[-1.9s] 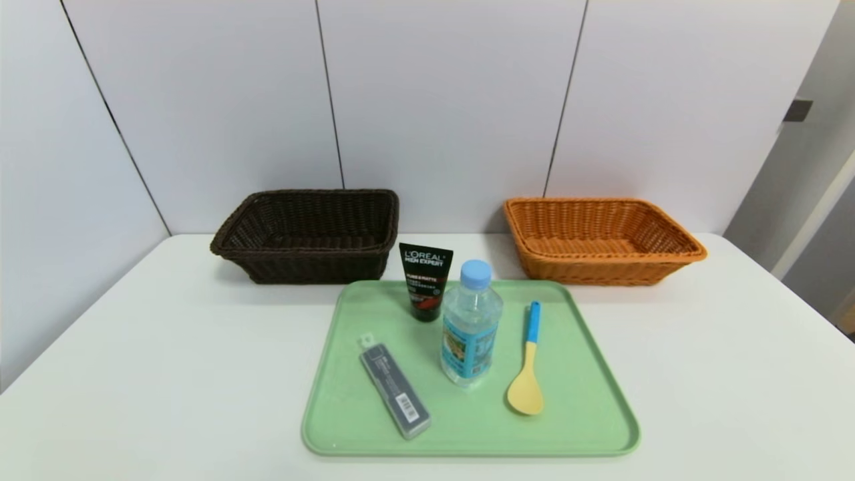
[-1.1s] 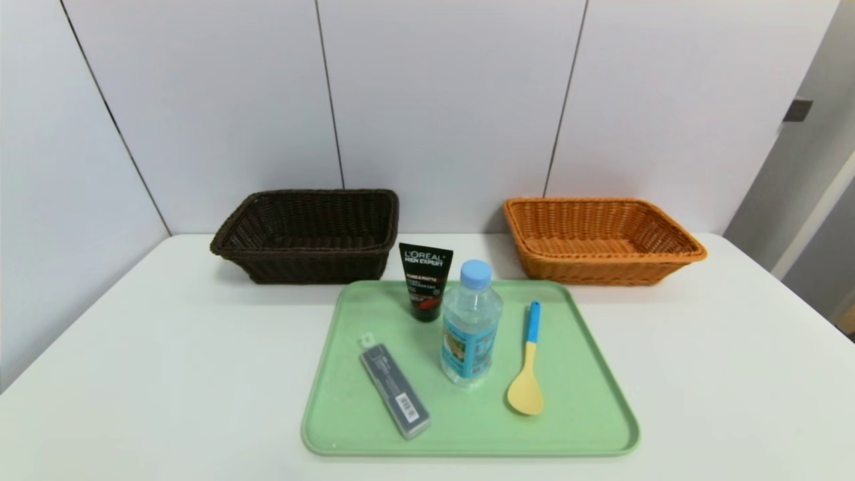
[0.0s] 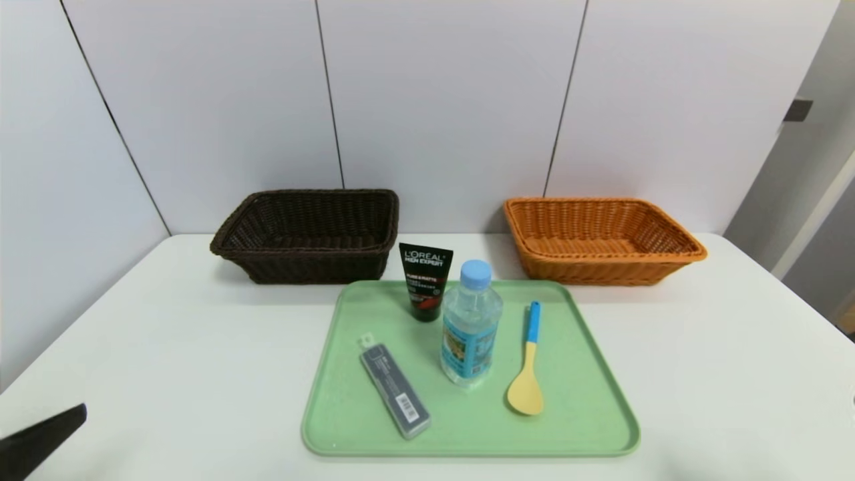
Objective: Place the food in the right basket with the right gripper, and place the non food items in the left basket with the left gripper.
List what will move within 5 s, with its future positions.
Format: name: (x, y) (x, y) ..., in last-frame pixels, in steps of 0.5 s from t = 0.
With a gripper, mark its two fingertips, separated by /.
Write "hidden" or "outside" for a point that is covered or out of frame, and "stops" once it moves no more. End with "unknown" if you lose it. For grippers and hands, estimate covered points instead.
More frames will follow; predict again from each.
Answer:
clear water bottle with blue cap: (472, 327) (472, 327) (472, 327) (472, 327) (472, 327) (472, 327) (472, 326) (474, 325) (482, 319) (486, 306) (504, 267)
robot's left gripper: outside/(81, 408) (89, 286)/(163, 281) (158, 297)/(212, 302) (204, 320)/(248, 355) (227, 327)/(270, 370) (231, 333)/(274, 374) stops
robot's right gripper: (854, 403)/outside (760, 316)/(838, 306) (680, 320)/(743, 296) (608, 344)/(662, 309) (533, 354)/(584, 307) (474, 347)/(531, 304) (452, 337)/(511, 302) (441, 312)/(502, 284) (455, 305)/(489, 290) (461, 295)/(490, 282) (481, 255)/(511, 244)

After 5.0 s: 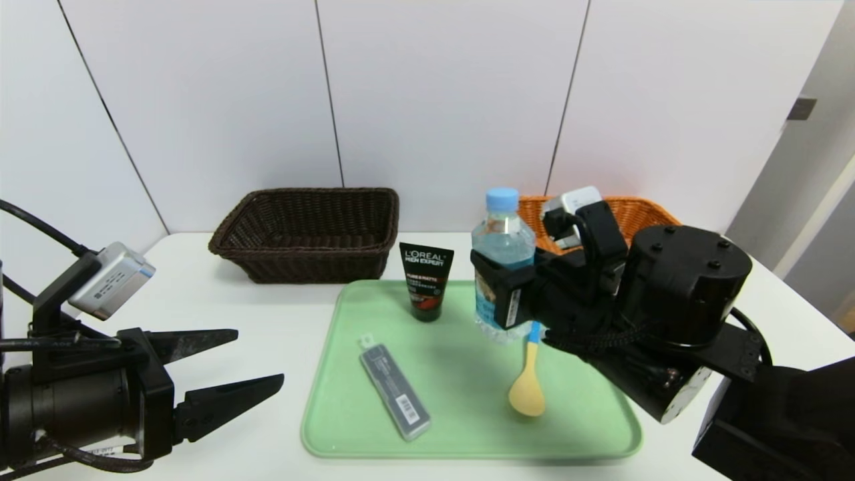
clear water bottle with blue cap: (504, 267) (566, 173) (609, 149) (624, 168) (612, 192) (604, 202) stops
robot's left gripper: (235, 338)/(278, 378) (235, 337)/(278, 376) (235, 338)/(278, 377) (235, 346)/(278, 384) (234, 346)/(278, 382) (233, 346)/(277, 382) (230, 343)/(276, 377) (230, 342)/(276, 376) (228, 331)/(274, 359) (237, 278)/(283, 294) (269, 253)/(315, 261)
robot's right gripper: (481, 255)/(511, 244) (542, 154)/(574, 151) (595, 124)/(626, 123) (610, 158)/(638, 157) (600, 180)/(626, 180) (594, 190)/(621, 189) (584, 195)/(627, 194) (586, 197)/(638, 195) (613, 185)/(674, 182) (648, 180)/(723, 175) (678, 175)/(761, 172)

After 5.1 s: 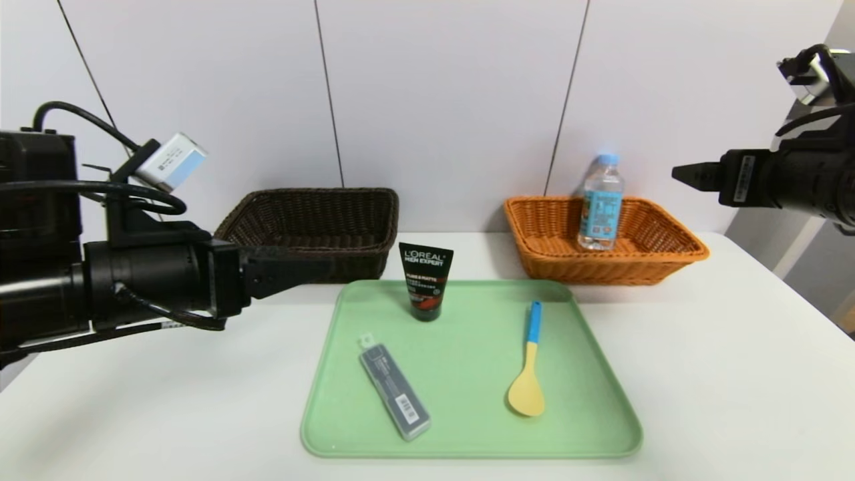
robot's left gripper: (280, 254)/(326, 263) (368, 278)/(415, 307) (411, 286)/(456, 317) (405, 295)/(451, 324) (402, 295)/(448, 322) (405, 286)/(452, 310) (414, 278)/(459, 300) (412, 285)/(456, 310) (412, 269)/(457, 292) (424, 269)/(447, 281) (430, 275)/(436, 279)
robot's right gripper: (678, 176)/(762, 173) (681, 177)/(766, 174) (676, 179)/(761, 176) (652, 199)/(733, 194) (658, 234)/(734, 223) (675, 256)/(747, 242) (680, 262)/(752, 247) stops

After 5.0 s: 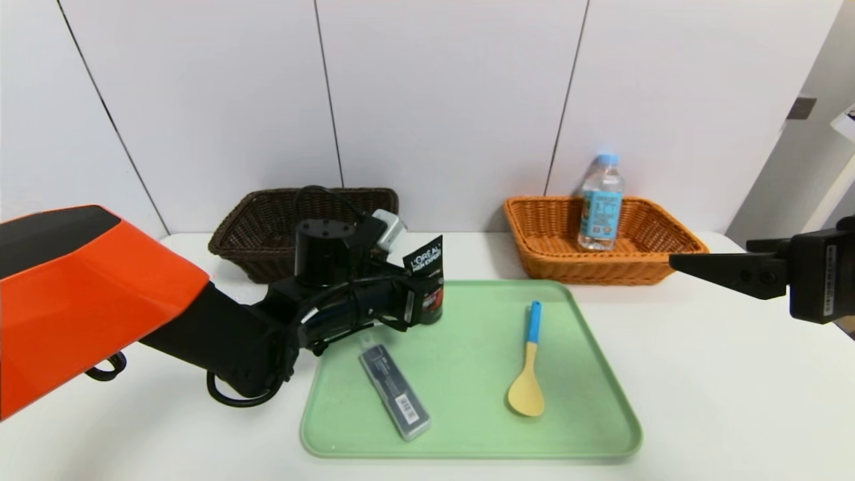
black L'Oreal tube: (425, 282) (435, 267) (365, 186) (290, 163) (285, 188) (291, 200) (296, 223) (304, 226) (313, 227) stops
robot's left gripper: (430, 275)/(436, 279) (443, 267)/(451, 271) (373, 188)/(381, 189) (293, 162)/(301, 163) (290, 186)/(297, 187) (295, 200)/(301, 200) (288, 200)/(309, 202) (268, 181)/(305, 184) (236, 164)/(285, 167) (262, 234)/(317, 242) (296, 299)/(358, 317)
robot's right gripper: (677, 264)/(749, 248) (677, 264)/(749, 249) (681, 267)/(753, 252) (688, 274)/(760, 258) (691, 278)/(762, 261) (690, 279)/(762, 261) (689, 277)/(761, 260) (690, 276)/(761, 259) (691, 279)/(762, 262) (690, 288)/(761, 271) (691, 288)/(762, 273)

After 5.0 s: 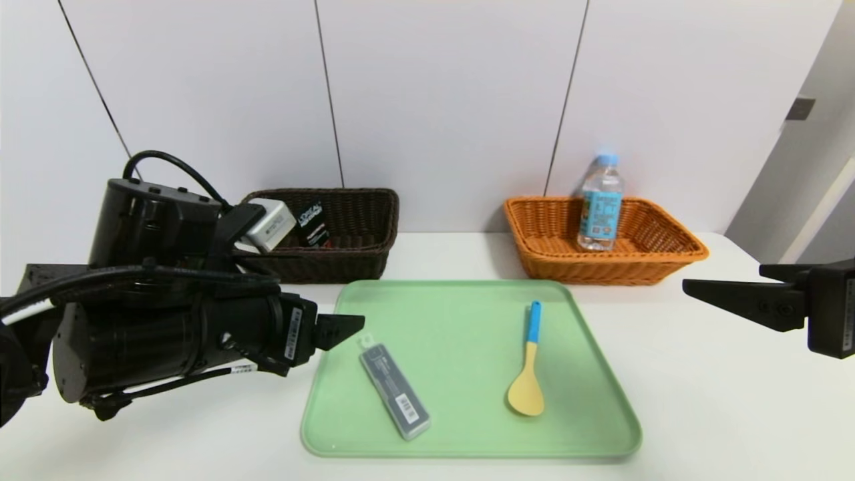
flat gray plastic case: (394, 387) (394, 387) (394, 387) (394, 387) (394, 387) (394, 387) (392, 388) (382, 393) (365, 378) (343, 326) (320, 262)
robot's left gripper: (296, 299)/(358, 317) (321, 328)/(390, 335) (343, 349)/(417, 347) (345, 368)/(419, 356) (342, 374)/(414, 362) (338, 380)/(409, 366) (347, 382)/(402, 372) (365, 384)/(389, 380) (355, 373)/(380, 368) (318, 312)/(344, 306) (270, 229)/(295, 227)
robot's right gripper: (691, 288)/(762, 273) (688, 294)/(759, 278) (685, 304)/(755, 289) (685, 309)/(755, 294) (684, 309)/(754, 294) (680, 300)/(750, 287) (680, 297)/(750, 283) (681, 295)/(750, 282) (681, 295)/(750, 281) (684, 294)/(753, 280) (688, 291)/(758, 278)

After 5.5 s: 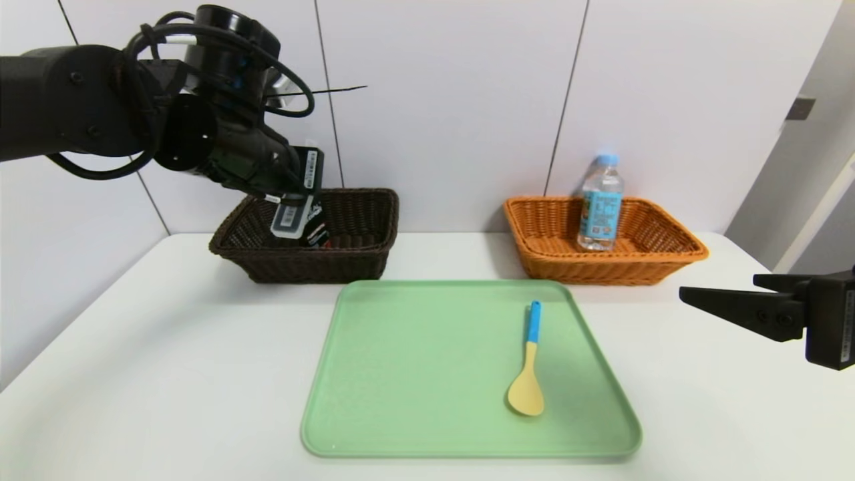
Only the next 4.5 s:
flat gray plastic case: (298, 202) (328, 203) (343, 217) (352, 229) (361, 244) (361, 244) hidden hidden hidden (361, 244)
robot's left gripper: (292, 182)/(314, 184) (324, 181)/(343, 182) (341, 199)/(358, 200) (346, 204)/(364, 204) (337, 203)/(370, 204) (322, 180)/(371, 181) (379, 218)/(443, 217) (444, 286)/(519, 288) (471, 316)/(546, 328) (487, 334)/(559, 349)
robot's right gripper: (688, 295)/(757, 282) (688, 297)/(758, 283) (688, 297)/(758, 283) (684, 297)/(754, 284) (684, 297)/(753, 283) (686, 295)/(757, 282) (690, 293)/(761, 281) (701, 294)/(772, 282) (704, 300)/(775, 288) (706, 302)/(777, 290)

